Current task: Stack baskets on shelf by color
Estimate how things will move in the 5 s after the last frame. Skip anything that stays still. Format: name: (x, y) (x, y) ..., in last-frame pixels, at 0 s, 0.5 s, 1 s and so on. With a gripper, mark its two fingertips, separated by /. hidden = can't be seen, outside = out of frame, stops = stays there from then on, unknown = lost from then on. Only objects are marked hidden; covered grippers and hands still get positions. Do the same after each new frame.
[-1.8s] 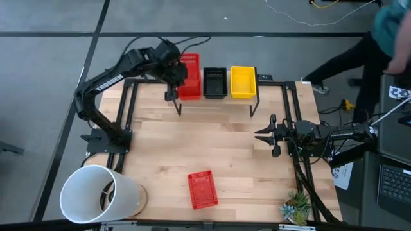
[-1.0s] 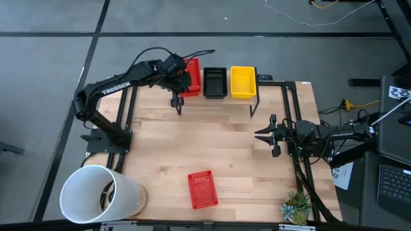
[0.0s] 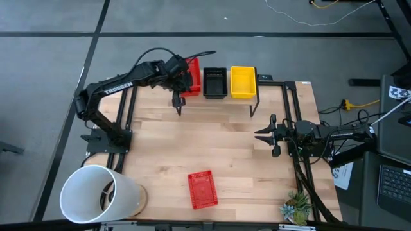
red plastic basket: (187, 73) (187, 78) (187, 81) stops
red plastic basket: (202, 189) (202, 189) (202, 189) (202, 189) (202, 189) (202, 188) (201, 186) (201, 183) (202, 170) (205, 147) (205, 147)
robot's left gripper: (187, 89)/(187, 89) (186, 93)/(186, 93) (185, 94)/(185, 94) (185, 92)/(185, 92) (187, 91)/(187, 93) (192, 111)/(192, 113) (207, 169)/(207, 172) (206, 191)/(206, 193) (202, 168)/(202, 169) (209, 148)/(209, 148) (217, 163)/(217, 163)

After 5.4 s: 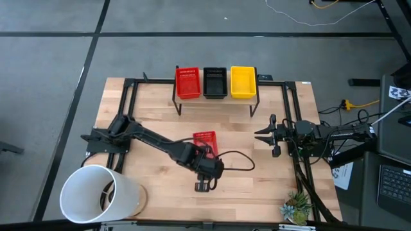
red plastic basket: (205, 146) (205, 146) (205, 146) (205, 146) (205, 140) (205, 132) (180, 67) (184, 73) (184, 74) (184, 77) (185, 78)
robot's left gripper: (211, 170)/(211, 174) (213, 161)/(213, 166) (213, 160)/(213, 164) (206, 158)/(206, 162) (206, 163)/(206, 163) (204, 150)/(204, 150) (184, 89)/(184, 89) (186, 89)/(186, 89) (185, 90)/(185, 90) (186, 92)/(186, 92) (186, 93)/(186, 93)

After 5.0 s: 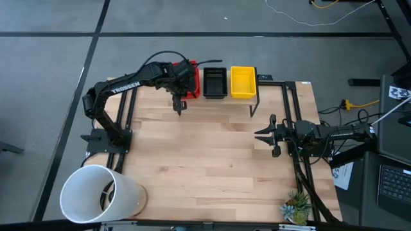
robot's left gripper: (186, 93)/(186, 93) (187, 91)/(187, 94) (186, 88)/(186, 92) (186, 90)/(187, 93) (186, 87)/(186, 90) (185, 86)/(186, 92) (189, 91)/(189, 98) (192, 100)/(193, 106) (206, 85)/(206, 92) (208, 83)/(208, 89) (202, 85)/(203, 91)

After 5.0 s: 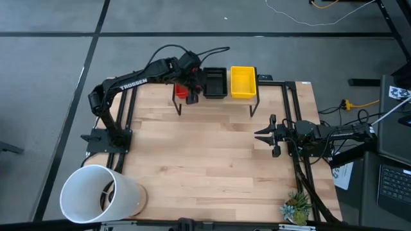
robot's left gripper: (202, 85)/(203, 91) (201, 85)/(201, 91) (200, 78)/(201, 85) (186, 97)/(186, 102) (178, 108)/(179, 114) (169, 116)/(170, 121) (168, 120)/(170, 126) stops

